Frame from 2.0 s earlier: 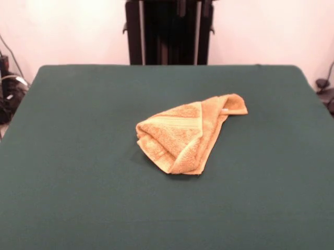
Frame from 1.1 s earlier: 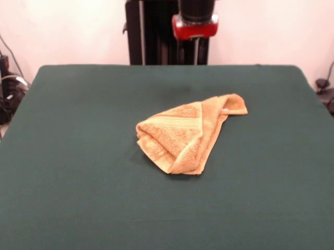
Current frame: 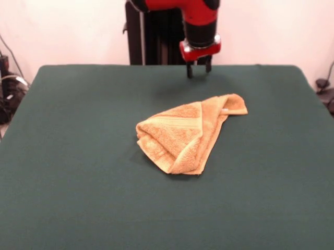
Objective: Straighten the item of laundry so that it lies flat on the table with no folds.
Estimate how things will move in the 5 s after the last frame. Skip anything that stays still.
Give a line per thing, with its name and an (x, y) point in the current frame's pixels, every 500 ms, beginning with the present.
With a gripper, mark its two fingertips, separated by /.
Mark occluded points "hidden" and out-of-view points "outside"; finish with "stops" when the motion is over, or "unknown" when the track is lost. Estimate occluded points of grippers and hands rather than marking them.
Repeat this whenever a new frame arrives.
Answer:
gripper: (206, 73)/(193, 77) (207, 74)/(193, 77) (213, 75)/(199, 79) (213, 75)/(199, 79) (217, 80)/(203, 85) (225, 90)/(210, 95) (234, 99)/(219, 105) (236, 104)/(222, 110) (239, 101)/(225, 107) (242, 93)/(227, 99) (248, 90)/(233, 97)

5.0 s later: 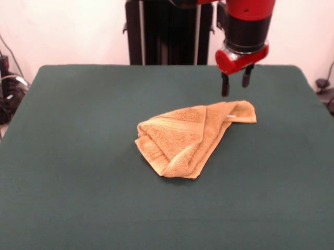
gripper: (247, 90)/(232, 97) (248, 95)/(233, 102) (243, 110)/(229, 117) (232, 123)/(217, 130) (217, 129)/(204, 138) (213, 131)/(200, 141) (214, 133)/(201, 143) (212, 122)/(200, 131) (207, 105)/(195, 113) stops

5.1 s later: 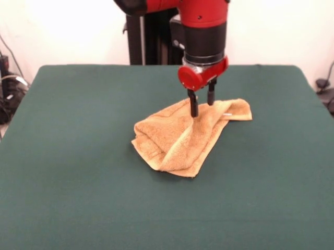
orange towel: (185, 133) (185, 133) (185, 133) (185, 133) (185, 134) (184, 136) (183, 138) (181, 141) stops
gripper: (210, 107)/(198, 115) (210, 110)/(199, 119) (208, 111)/(196, 119) (206, 111)/(195, 119) (205, 114)/(193, 123) (199, 125)/(186, 134) (193, 129)/(180, 139) (192, 133)/(179, 144) (193, 141)/(181, 152) (199, 152)/(189, 166) (199, 154)/(190, 168)

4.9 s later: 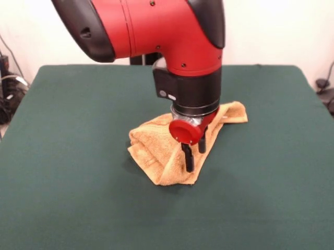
gripper: (202, 155)/(193, 169) (185, 147)/(173, 159) (157, 122)/(136, 123) (140, 114)/(119, 109) (125, 117)/(105, 113) (141, 97)/(121, 92) (155, 62)/(136, 56) (170, 55)/(152, 50) (185, 62)/(167, 58) (202, 71)/(184, 68) (213, 83)/(195, 81)

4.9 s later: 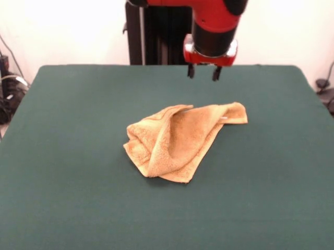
gripper: (212, 82)/(195, 80) (224, 94)/(205, 92) (235, 106)/(215, 104) (232, 117)/(211, 116) (225, 128)/(204, 127) (211, 132)/(190, 131) (196, 135)/(175, 134) (182, 128)/(159, 127) (170, 118)/(146, 117) (171, 121)/(149, 120) (180, 118)/(158, 119)

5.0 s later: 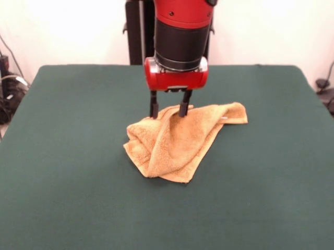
orange towel: (178, 139) (178, 139) (179, 139) (180, 139) (181, 140) (181, 138) (181, 131) (177, 116) (128, 92) (105, 74) (88, 69)
gripper: (178, 120)/(156, 121) (181, 119)/(160, 120) (185, 130)/(165, 132) (184, 140)/(173, 141) (178, 141)/(178, 141) (178, 137)/(178, 137) (180, 107)/(180, 107) (170, 73)/(170, 73) (121, 40)/(121, 40) outside outside

